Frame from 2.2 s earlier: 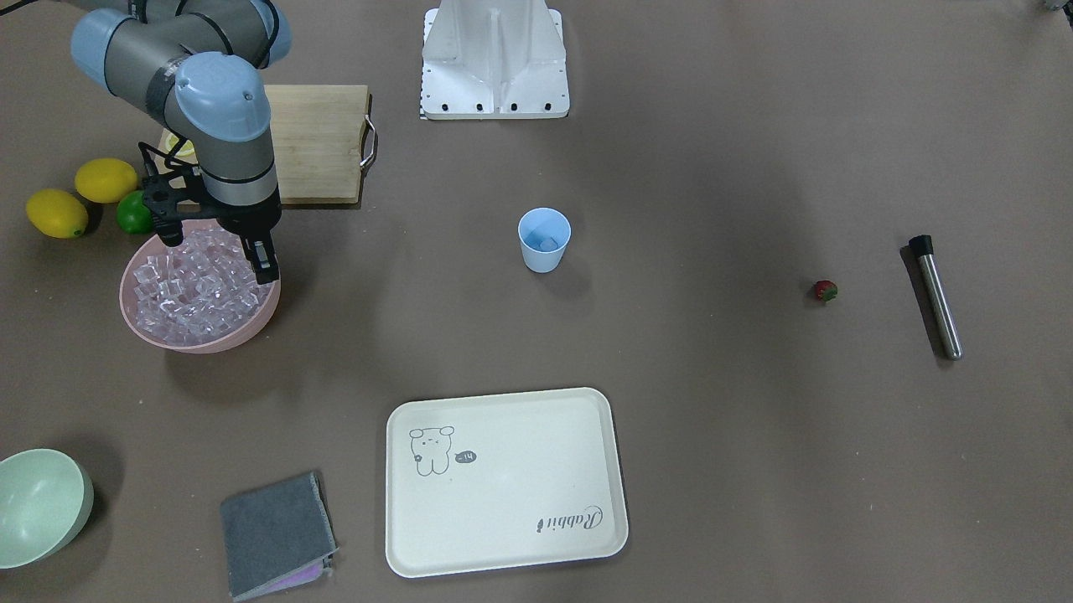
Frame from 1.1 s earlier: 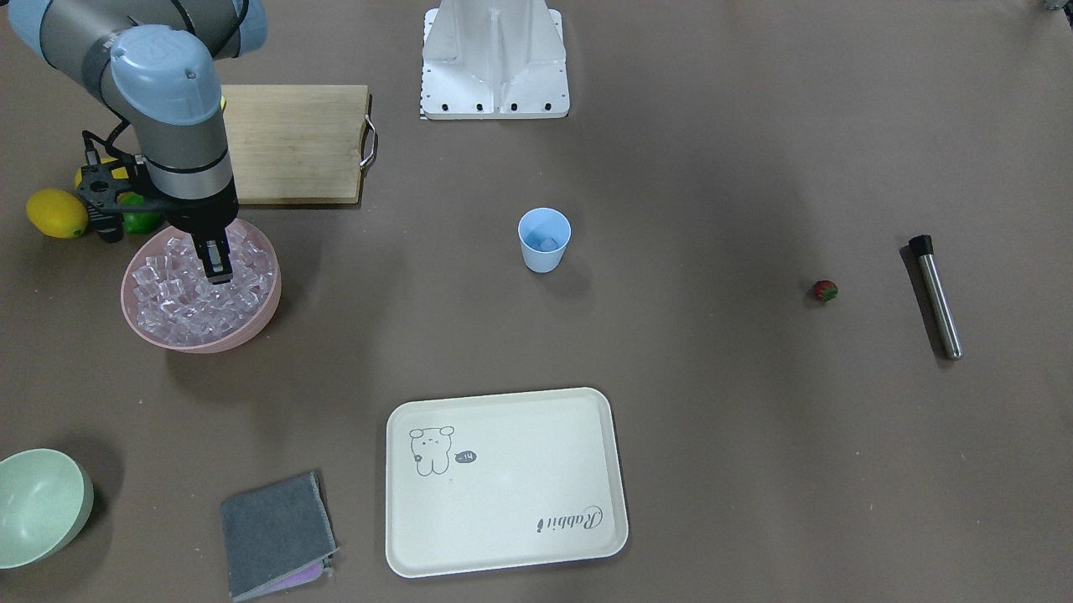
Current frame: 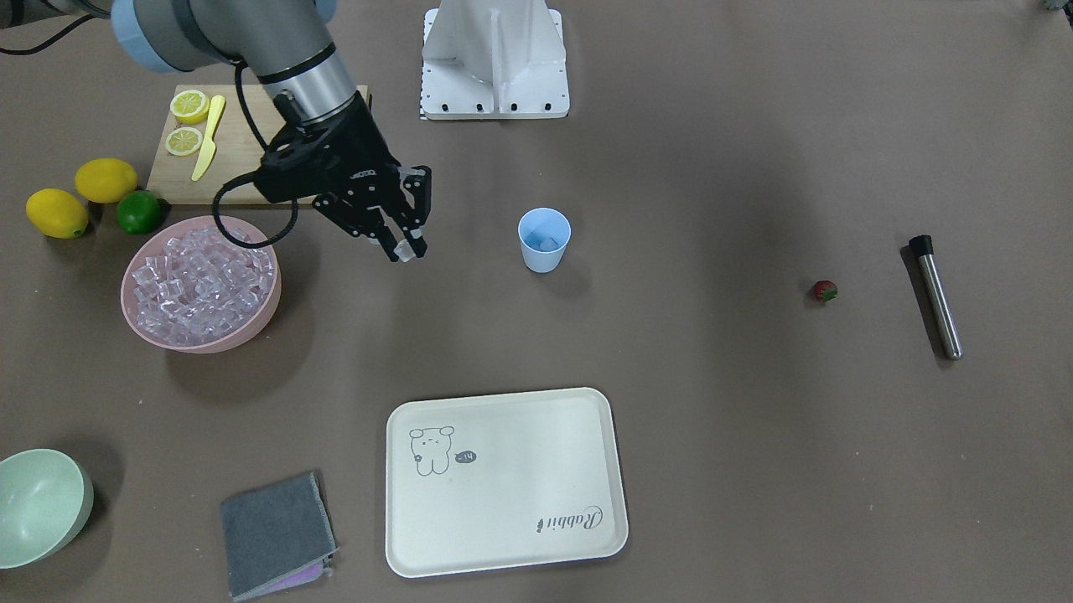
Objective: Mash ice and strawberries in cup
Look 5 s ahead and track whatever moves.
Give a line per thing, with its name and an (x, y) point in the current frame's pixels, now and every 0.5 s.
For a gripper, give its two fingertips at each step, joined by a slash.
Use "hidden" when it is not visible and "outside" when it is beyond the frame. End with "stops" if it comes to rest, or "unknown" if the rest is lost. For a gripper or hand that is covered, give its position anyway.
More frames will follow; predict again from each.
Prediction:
clear ice cube: (404, 251) (471, 232) (534, 215) (541, 224) (543, 235) (545, 245) stops
robot's left gripper: outside outside outside outside outside outside outside/(1071, 275) (1000, 271)/(934, 262) (882, 270)/(822, 262) (855, 286)/(799, 277) (852, 292)/(800, 283)
robot's right gripper: (418, 256)/(397, 259) (511, 214)/(491, 223) (548, 220)/(528, 228) (555, 227)/(537, 234) (574, 215)/(541, 228) (576, 183)/(513, 208) (446, 221)/(372, 242) (257, 275)/(180, 288) (173, 305)/(96, 311) (148, 313)/(72, 317) (139, 315)/(62, 318)

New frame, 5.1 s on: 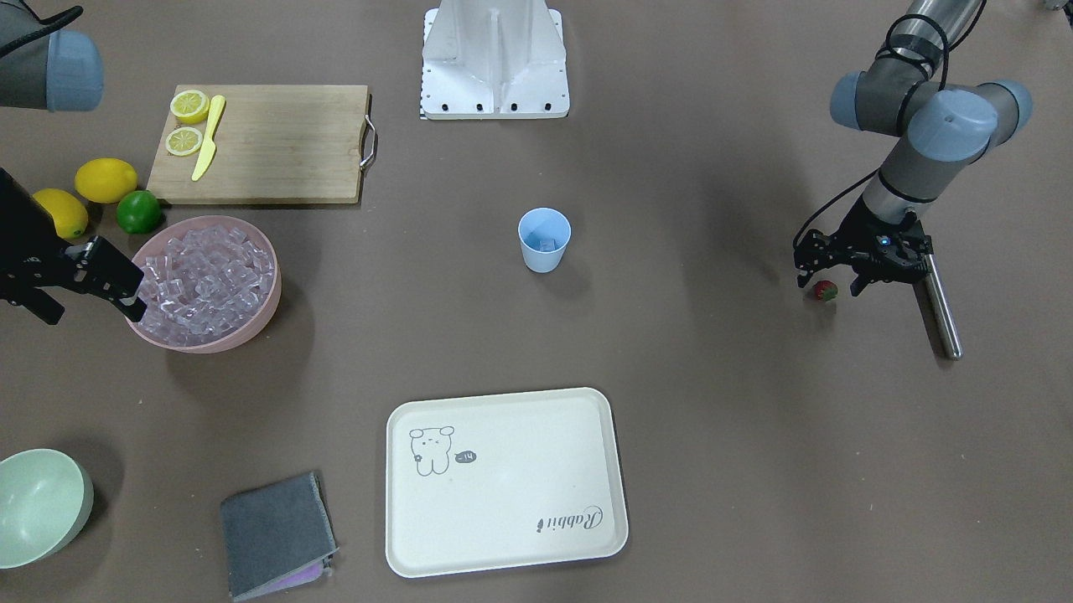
strawberry: (823, 290) (821, 287) (820, 285) (793, 277) (699, 256) (605, 235) (535, 222) (535, 233) stops
robot's left gripper: (851, 291)/(801, 283) (838, 293)/(808, 288) (833, 293)/(814, 290) (813, 286)/(792, 281) (679, 263)/(659, 256) (566, 229)/(547, 220) (543, 229)/(525, 221) (562, 235)/(520, 216) (665, 247)/(605, 227) (897, 265)/(826, 255) (1005, 261)/(934, 260)

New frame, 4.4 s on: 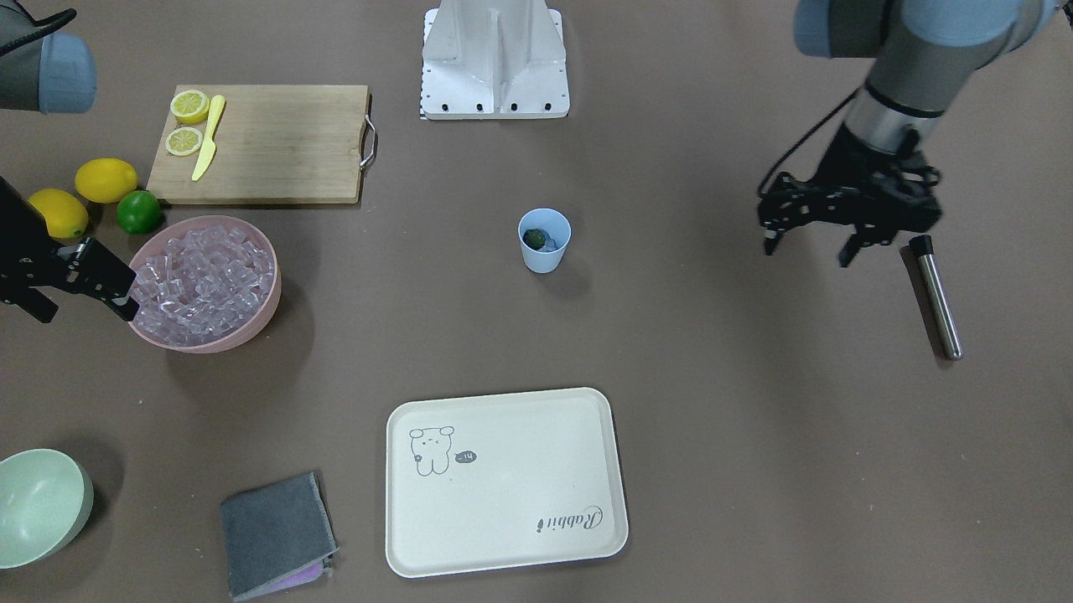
robot's left gripper: (839, 264)/(771, 253) (996, 260)/(923, 257) (1011, 281)/(945, 281) (1001, 312)/(941, 311) (993, 320)/(935, 318) (988, 326)/(931, 325) (978, 327)/(922, 325) (972, 327)/(920, 324) (956, 330)/(930, 328) (951, 330)/(934, 329) (970, 339)/(952, 337)
robot's right gripper: (131, 315)/(56, 316) (138, 315)/(62, 318) (152, 311)/(75, 315) (157, 307)/(80, 313) (158, 304)/(81, 311) (158, 302)/(80, 308) (160, 299)/(81, 306) (159, 297)/(80, 304) stops

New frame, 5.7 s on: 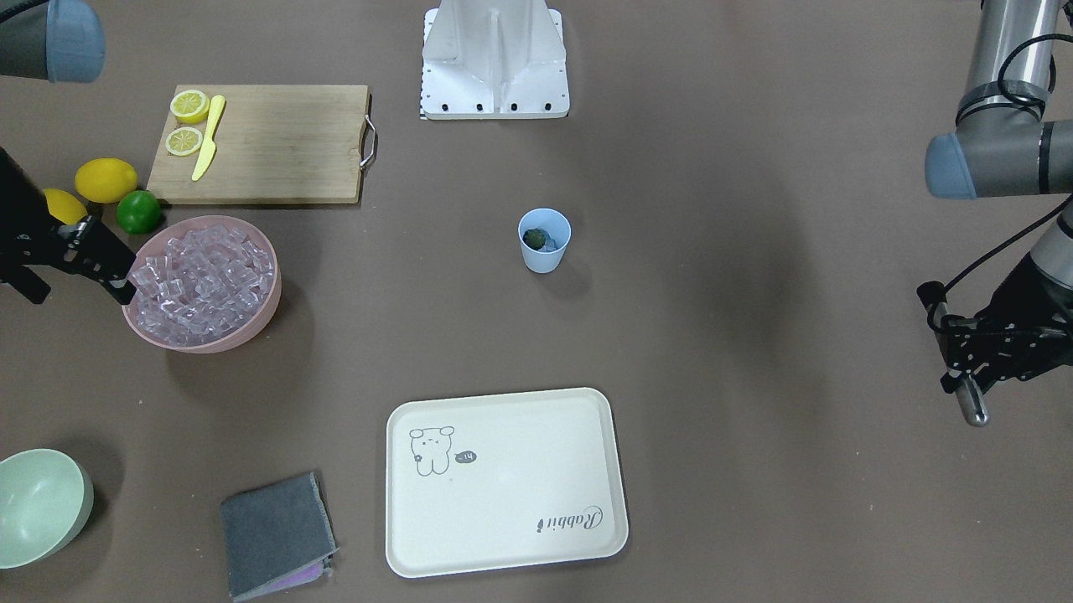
steel muddler with black tip: (954, 353) (862, 303) (770, 253) (678, 203) (633, 174) (600, 159) (590, 167) (563, 158) (536, 149) (537, 166) (539, 186)
robot's left gripper: (966, 401)/(942, 395) (874, 364)/(850, 354) (718, 293)/(699, 280) (676, 224)/(658, 207) (623, 179)/(608, 158) (593, 163)/(577, 144) (606, 179)/(586, 165) (556, 158)/(537, 146) (545, 149)/(526, 137) (552, 156)/(532, 144) (555, 178)/(534, 168)
robot's right gripper: (93, 304)/(10, 302) outside outside outside outside outside stops

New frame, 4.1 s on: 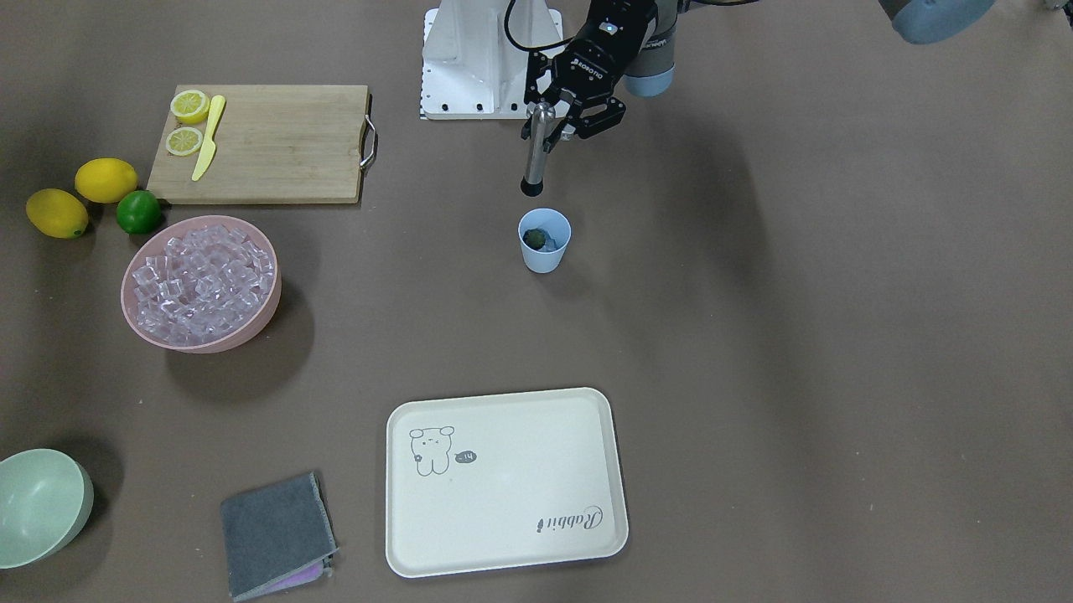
steel muddler with black tip: (536, 151) (538, 170) (539, 190) (540, 206) (542, 213) (544, 220) (545, 216) (545, 202) (545, 200) (546, 223) (546, 226)
robot's left gripper: (545, 150)/(526, 138) (555, 158)/(535, 147) (551, 186)/(531, 176) (548, 202)/(528, 193) (547, 206)/(528, 197) (552, 218)/(534, 209) (550, 212)/(532, 203) (548, 190)/(527, 179) (554, 195)/(533, 185) (555, 221)/(535, 211) (557, 228)/(538, 218)

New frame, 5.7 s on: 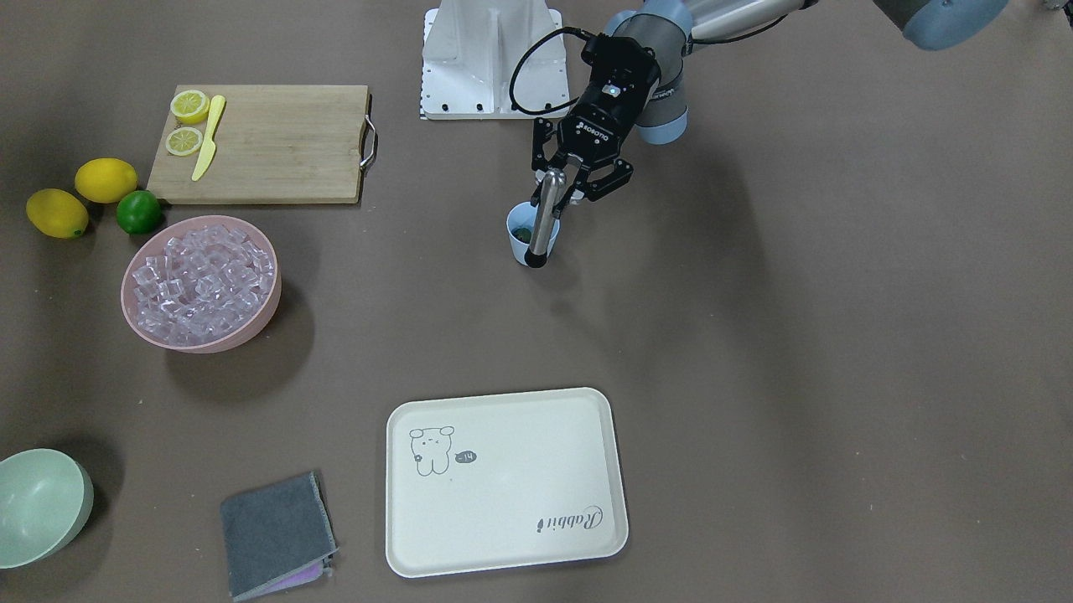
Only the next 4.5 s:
steel muddler with black tip: (545, 219) (542, 212) (541, 208) (540, 204) (541, 199) (549, 190) (656, 219) (852, 281) (992, 315) (1018, 301)
robot's left gripper: (554, 215)/(535, 205) (555, 199)/(536, 189) (551, 185)/(532, 174) (546, 188)/(528, 178) (547, 197)/(530, 187) (548, 173)/(529, 162) (614, 231)/(593, 220) (872, 333)/(847, 324) (1034, 352)/(1010, 349) (1044, 321)/(1025, 321)

